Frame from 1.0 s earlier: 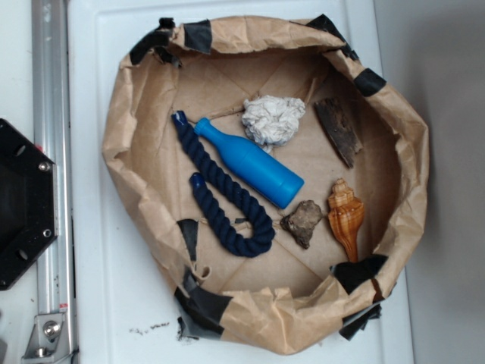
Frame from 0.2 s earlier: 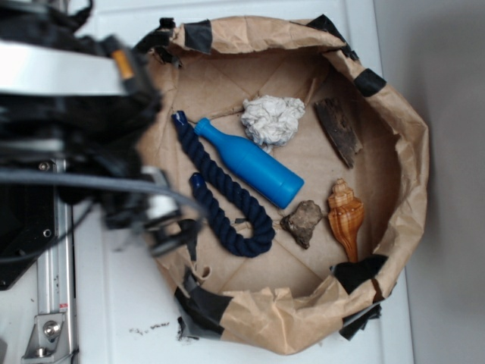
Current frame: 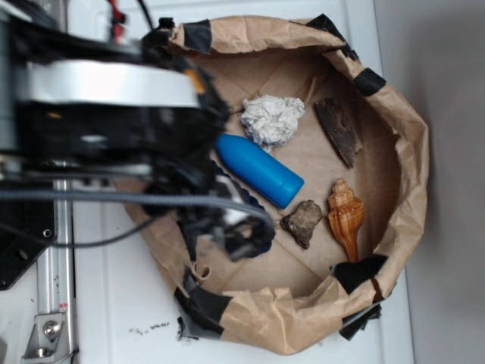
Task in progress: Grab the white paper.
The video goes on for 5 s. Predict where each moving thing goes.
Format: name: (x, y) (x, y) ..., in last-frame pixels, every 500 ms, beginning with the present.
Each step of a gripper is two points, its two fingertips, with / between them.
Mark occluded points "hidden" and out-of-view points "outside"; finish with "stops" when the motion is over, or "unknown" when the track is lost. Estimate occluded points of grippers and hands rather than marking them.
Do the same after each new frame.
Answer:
crumpled white paper: (272, 121) hidden hidden hidden hidden hidden hidden (282, 121) (291, 121) hidden (305, 197)
blue plastic bottle: (253, 165) (253, 165) (245, 171) (246, 171) (246, 171) (246, 171) (246, 171) (246, 171) (246, 171) (246, 171) hidden
black robot gripper: (211, 102)/(203, 186) (266, 96)/(258, 171) (277, 91)/(269, 155) (285, 100)/(280, 142) (294, 105)/(291, 136) (290, 110)/(285, 159) (293, 87)/(283, 163) (304, 91)/(295, 149) (305, 107)/(299, 144) (308, 130)/(302, 171) (305, 168)/(297, 216)

